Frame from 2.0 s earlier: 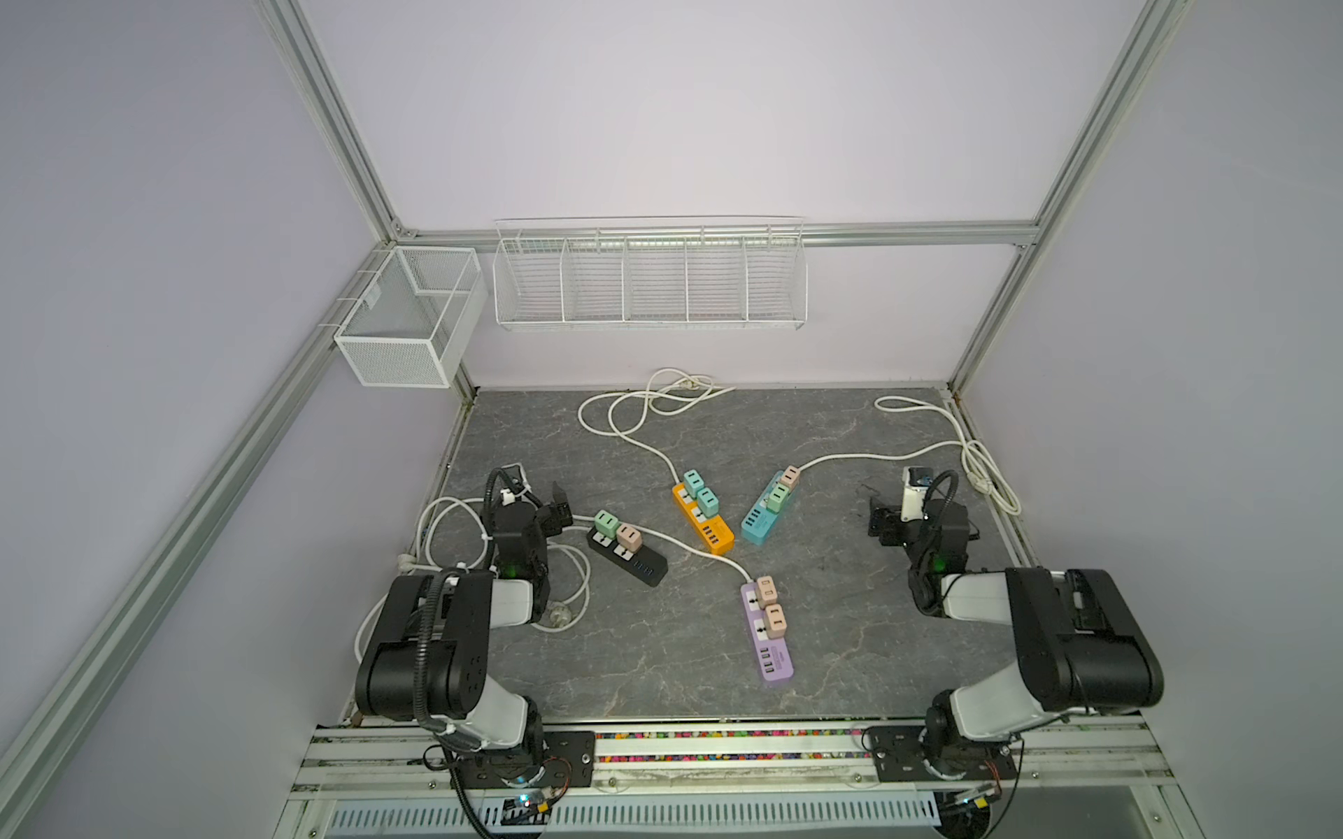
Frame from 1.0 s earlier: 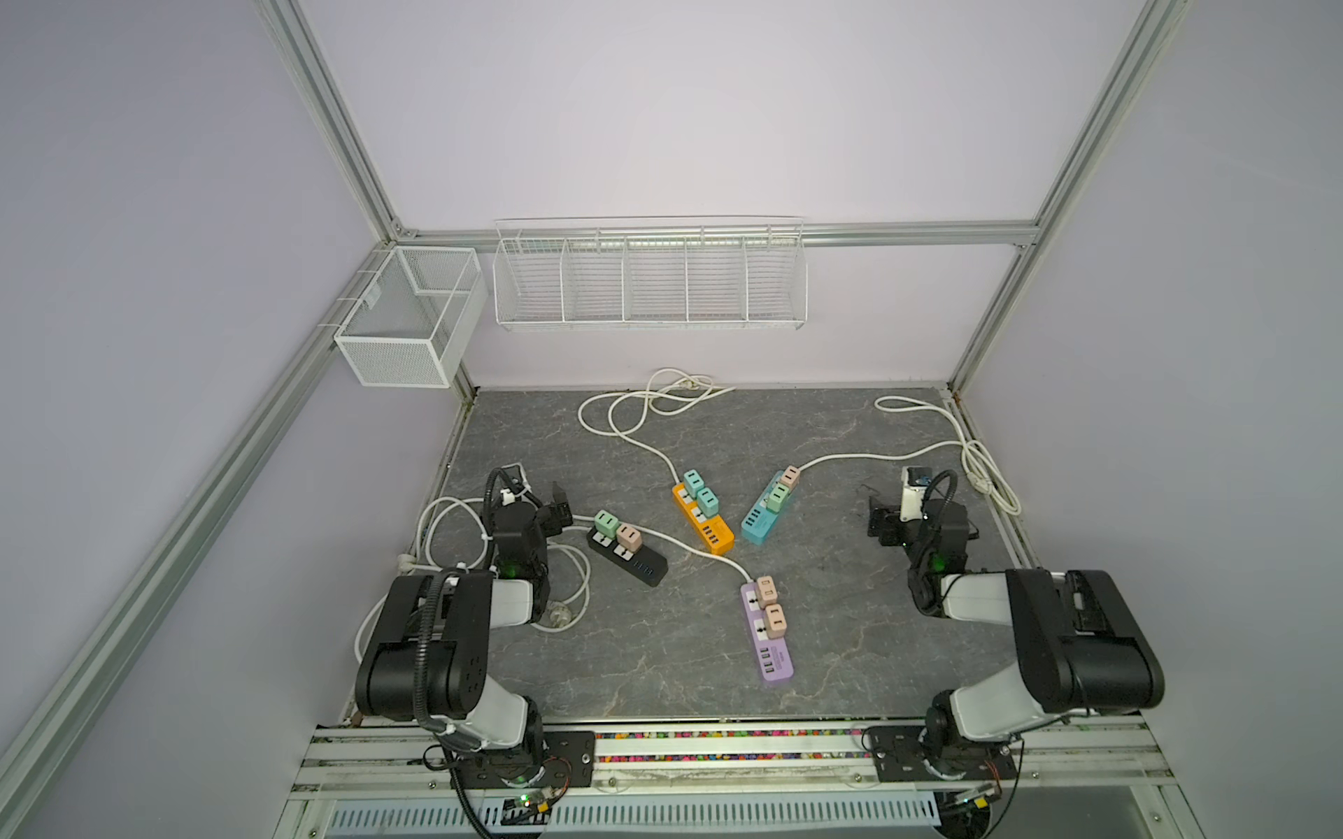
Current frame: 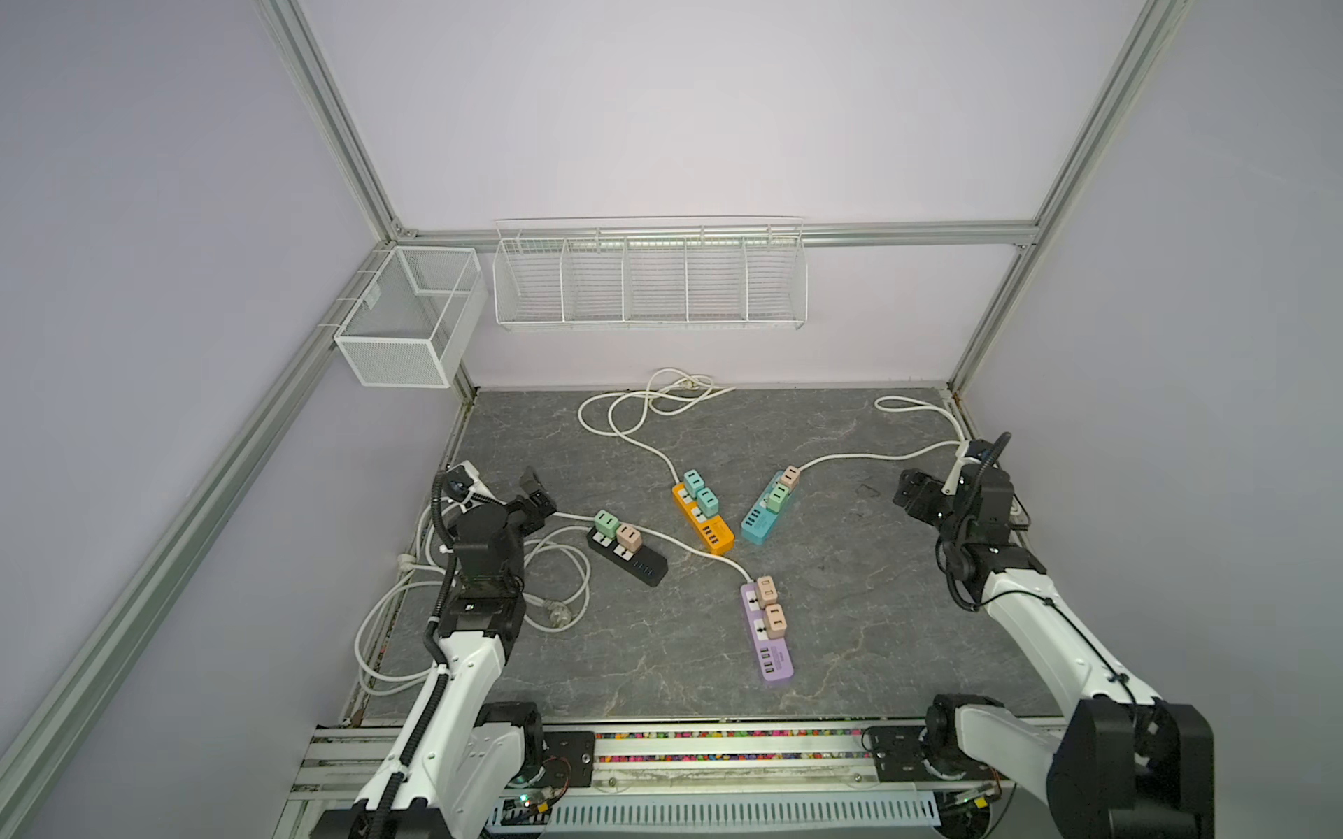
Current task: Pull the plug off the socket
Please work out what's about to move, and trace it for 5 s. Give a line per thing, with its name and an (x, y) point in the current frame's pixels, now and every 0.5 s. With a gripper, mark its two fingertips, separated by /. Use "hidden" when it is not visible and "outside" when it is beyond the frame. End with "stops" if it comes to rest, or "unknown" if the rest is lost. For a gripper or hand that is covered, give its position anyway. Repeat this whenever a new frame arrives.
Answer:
black power strip: (627, 556) (627, 556) (627, 556) (627, 556) (627, 556) (627, 556) (627, 556) (632, 559) (640, 564) (646, 569) (652, 575)
robot's left gripper: (479, 498)/(530, 470) (502, 515)/(547, 485) (534, 543)/(571, 512) (557, 569)/(588, 541) (568, 586)/(593, 560) (580, 584)/(604, 559) (575, 584)/(599, 558) (572, 587)/(598, 561) (573, 580)/(596, 555) (579, 586)/(601, 561) (584, 593)/(607, 569)
robot's right gripper: (902, 474)/(945, 493) (858, 493)/(898, 508) (796, 524)/(838, 525) (713, 558)/(756, 541) (661, 579)/(699, 554) (642, 585)/(678, 555) (633, 584)/(664, 552) (634, 581)/(655, 556) (647, 584)/(665, 565) (660, 602)/(680, 584) (652, 612)/(688, 580)

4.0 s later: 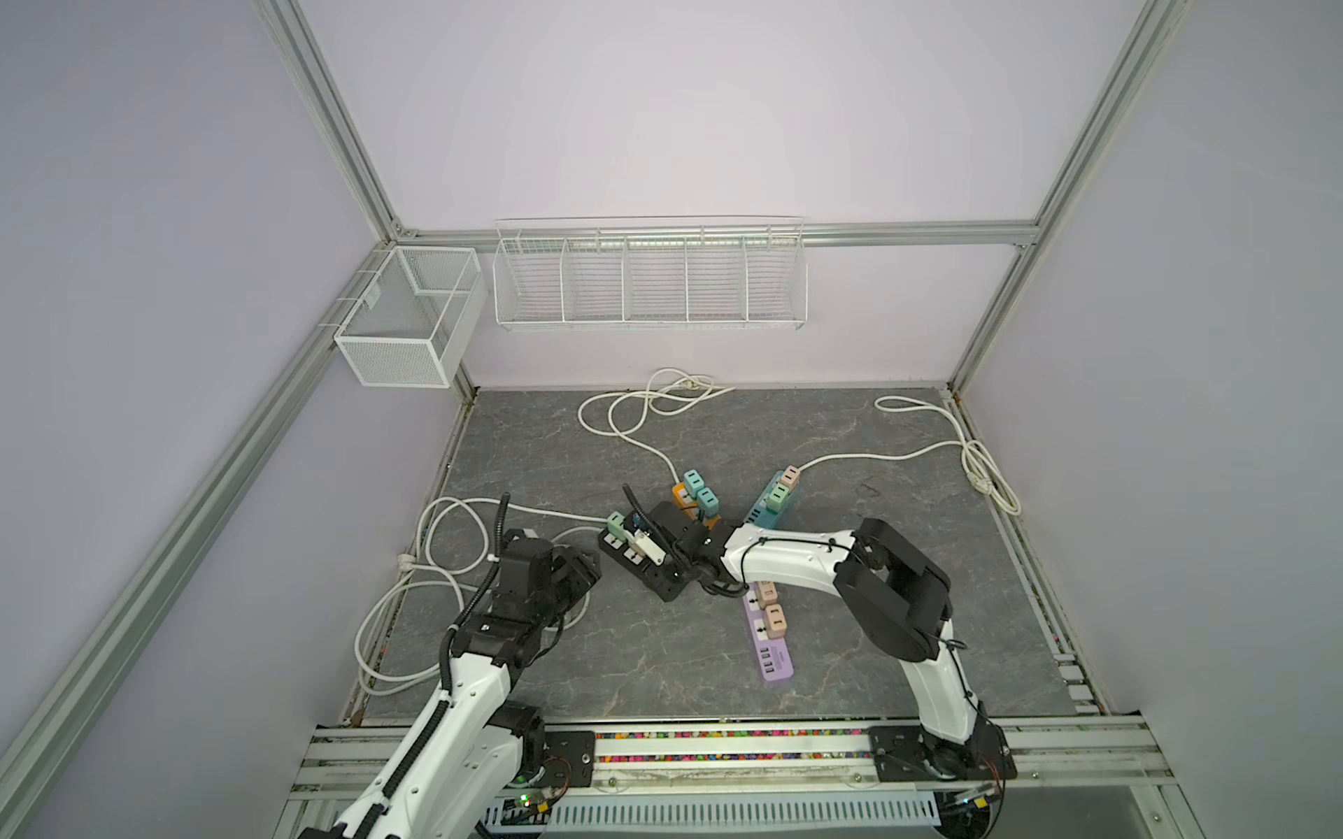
robot's left gripper: (573, 580)/(596, 555) (579, 586)/(601, 561) (584, 593)/(607, 569) (596, 584)/(619, 560) (612, 575)/(630, 556) (618, 575)/(634, 559) stops
robot's right gripper: (647, 584)/(665, 565) (660, 602)/(680, 584) (652, 612)/(688, 580) (651, 578)/(687, 552) (647, 565)/(675, 547) (646, 561)/(668, 546) (648, 568)/(666, 554) stops

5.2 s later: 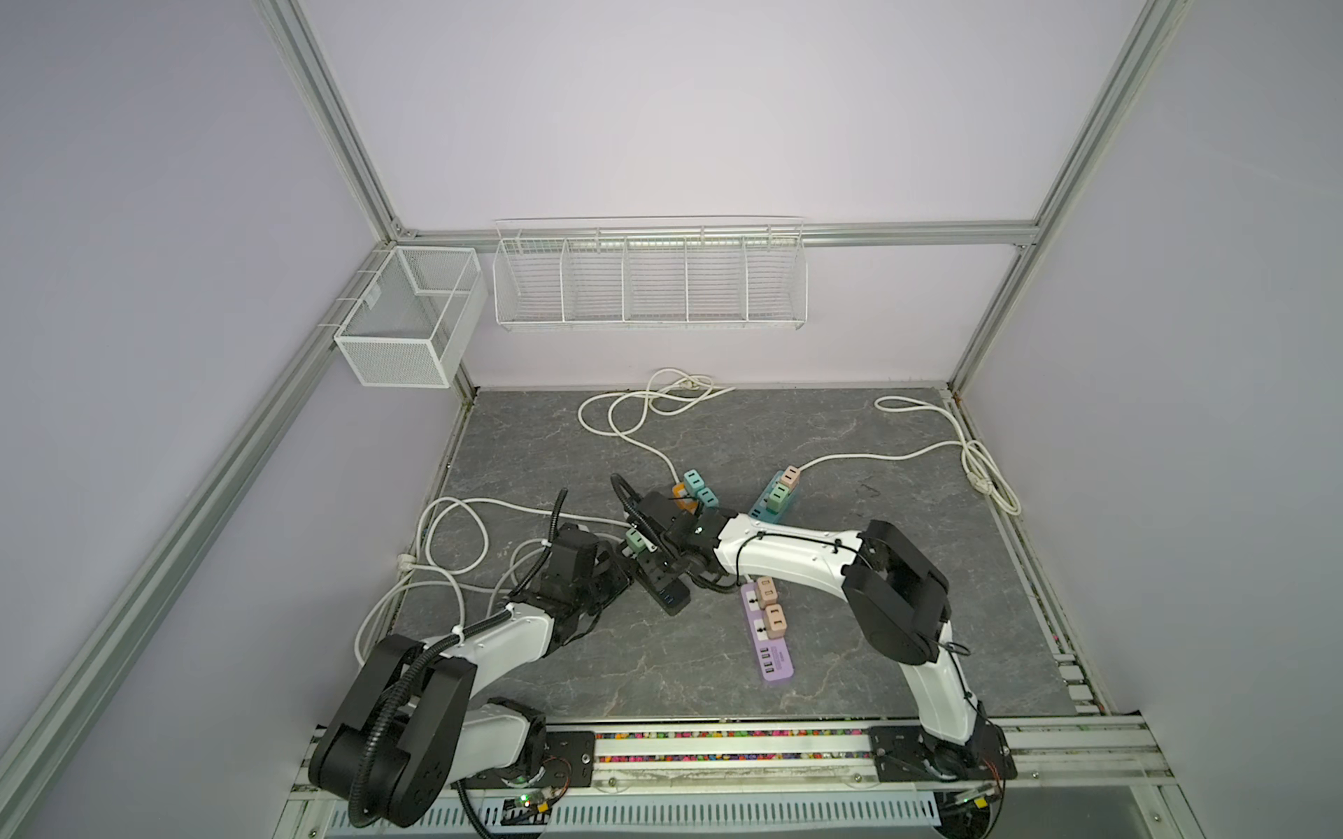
robot's left gripper: (625, 575)/(634, 567) (627, 572)/(636, 565) (632, 568)/(639, 562) (634, 566)/(641, 560) (634, 566)/(641, 559) (625, 575)/(635, 566) (595, 566)/(613, 554) (576, 574)/(599, 559) stops
robot's right gripper: (649, 565)/(661, 556) (649, 564)/(661, 556) (653, 561)/(665, 553) (655, 557)/(667, 549) (660, 549)/(672, 540) (670, 550)/(684, 544) (645, 566)/(659, 562) (627, 584)/(640, 582) (617, 599)/(630, 596) stops

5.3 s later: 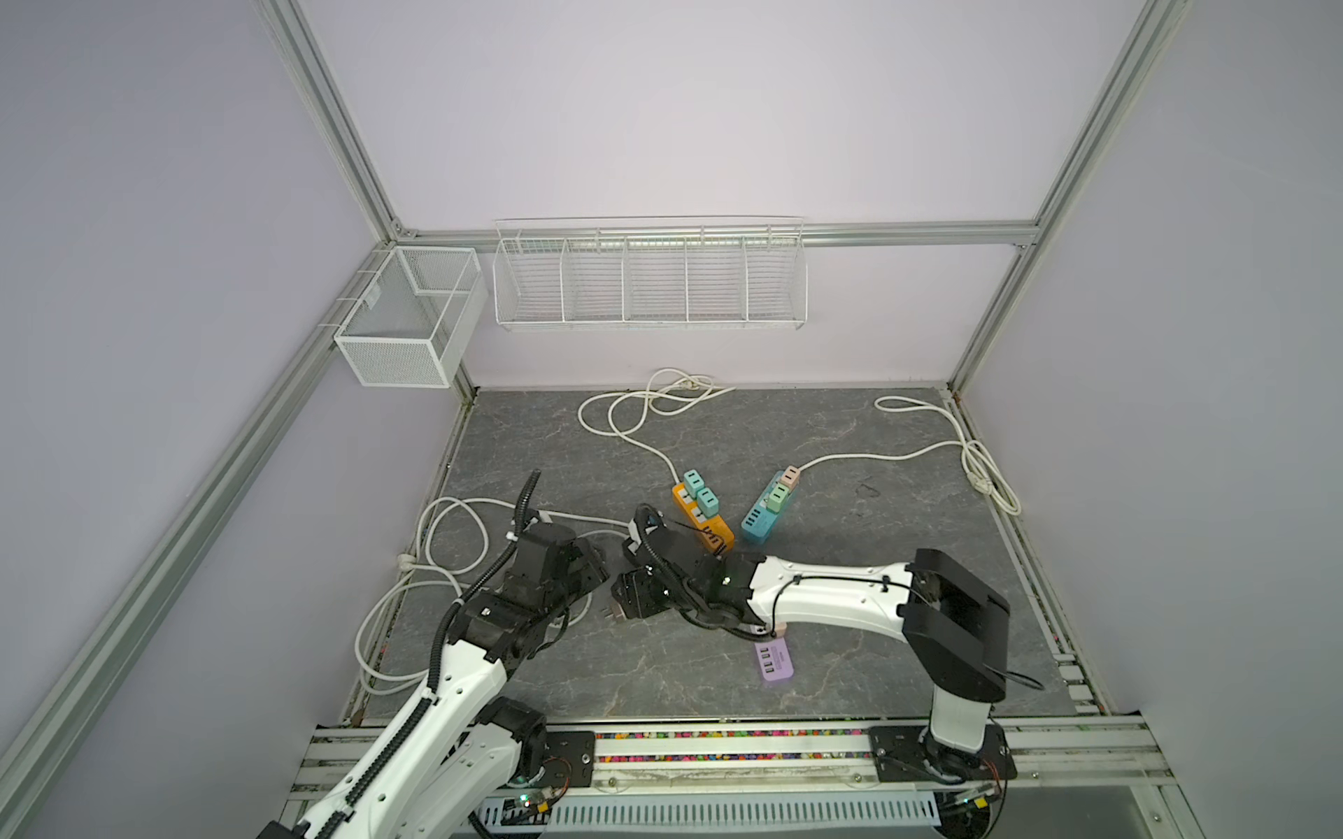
robot's left gripper: (574, 569)/(602, 551) (593, 567)/(619, 550) (606, 565)/(628, 548) (611, 570)/(632, 553) (618, 566)/(637, 553) (621, 562)/(637, 550) stops
robot's right gripper: (612, 592)/(645, 581) (637, 587)/(672, 572) (642, 558)/(675, 543) (636, 548)/(667, 533) (639, 546)/(664, 531) (636, 542)/(654, 530) stops

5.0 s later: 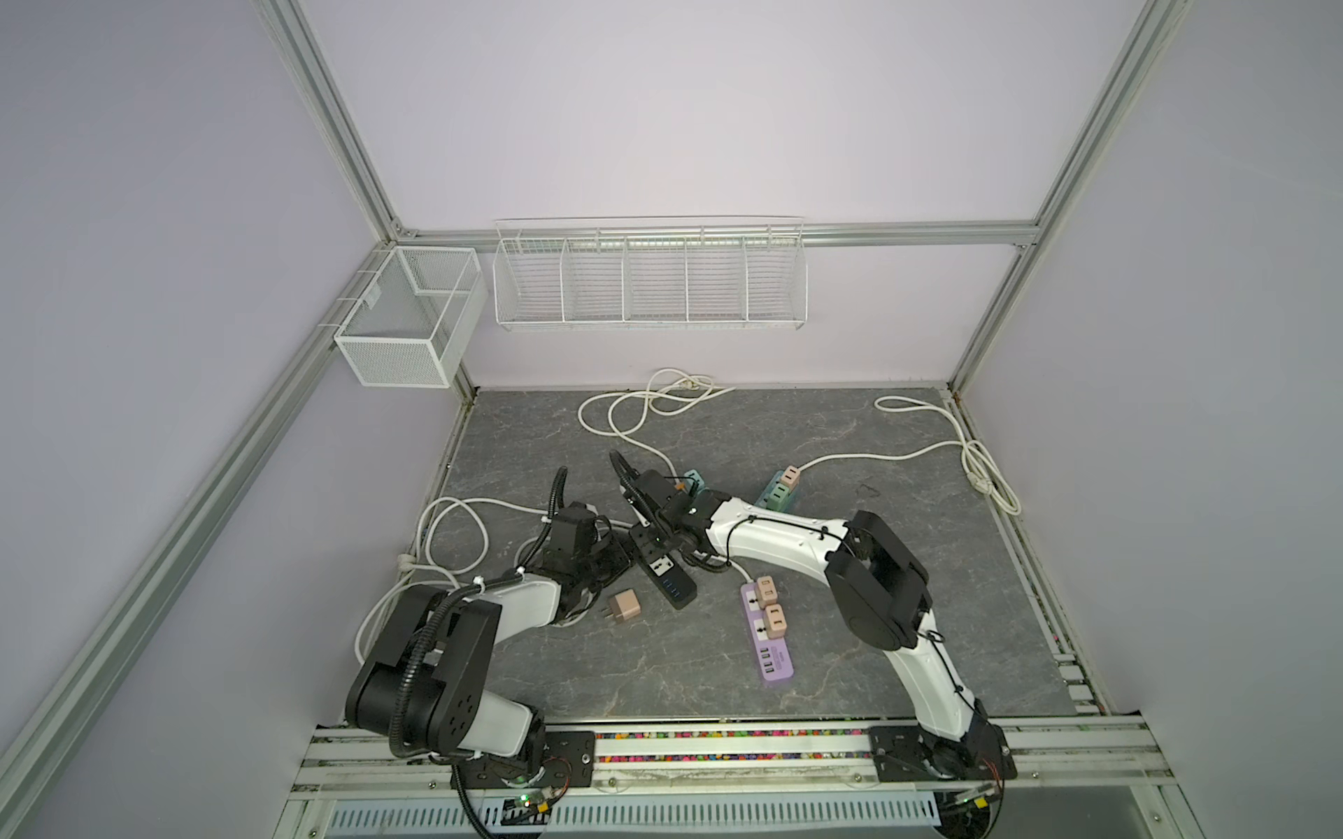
robot's left gripper: (631, 558)/(639, 550) (632, 556)/(639, 550) (632, 556)/(639, 549) (633, 556)/(640, 550) (619, 571)/(629, 563) (605, 572)/(618, 563) stops
robot's right gripper: (640, 539)/(651, 531) (640, 538)/(652, 530) (641, 537)/(653, 530) (635, 526)/(647, 519) (660, 544)/(673, 538) (659, 579)/(672, 574) (642, 602)/(655, 598) (635, 623)/(648, 619) (633, 626)/(653, 620) (634, 628)/(661, 619) (639, 609)/(671, 597)

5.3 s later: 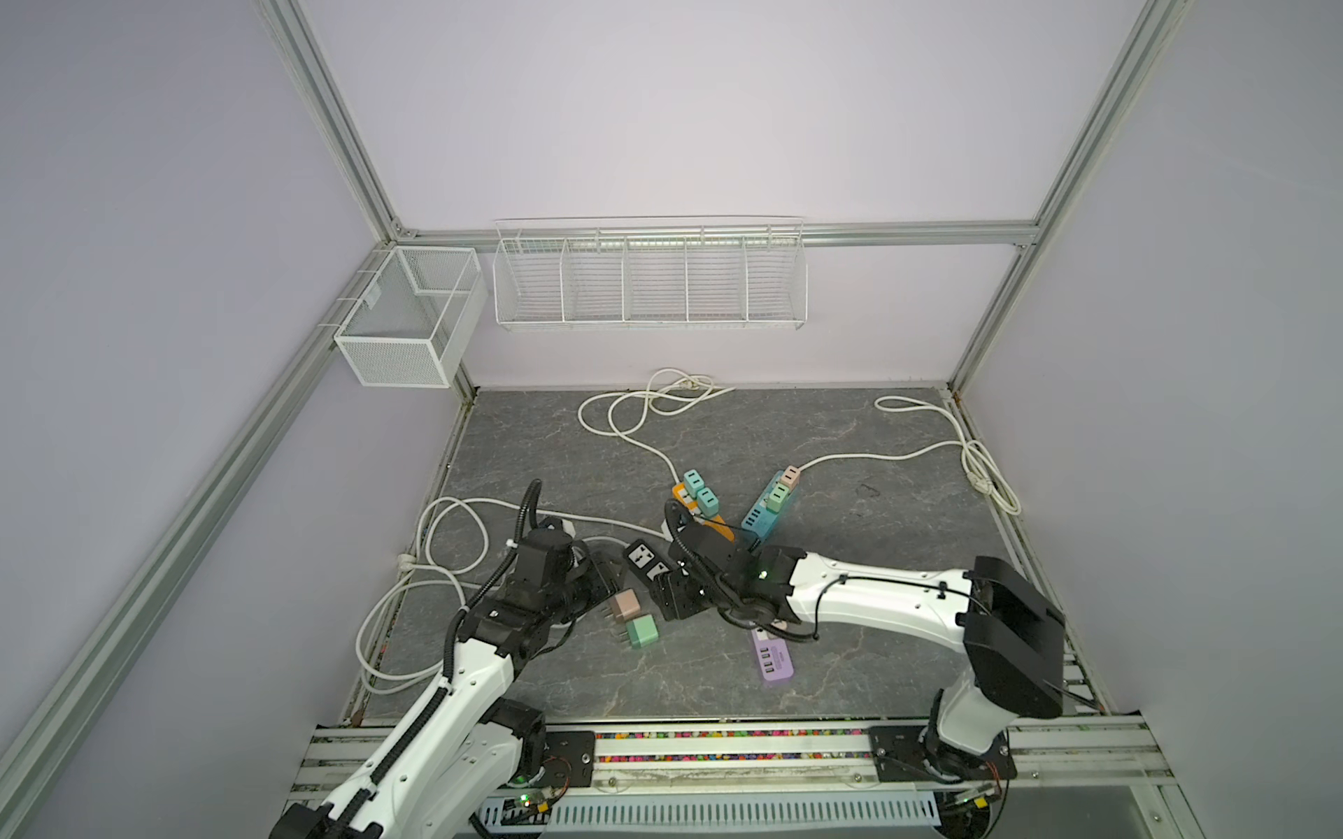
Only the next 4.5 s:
orange power strip with teal plugs: (703, 518) (703, 518) (703, 518) (703, 518) (703, 518) (703, 518) (708, 521) (717, 529) (720, 541) (720, 541)
robot's left gripper: (603, 581)/(626, 564) (626, 565)/(651, 547) (647, 539)/(671, 521) (664, 526)/(686, 509) (669, 527)/(691, 511) (665, 528)/(687, 513) (665, 529)/(687, 515) (679, 531)/(700, 518) (690, 544)/(707, 532) (694, 540)/(710, 530)
robot's right gripper: (652, 593)/(685, 580) (683, 563)/(722, 550) (699, 547)/(737, 532) (701, 525)/(734, 511) (700, 513)/(727, 502) (696, 506)/(718, 496) (700, 507)/(714, 500) (716, 524)/(729, 518) stops

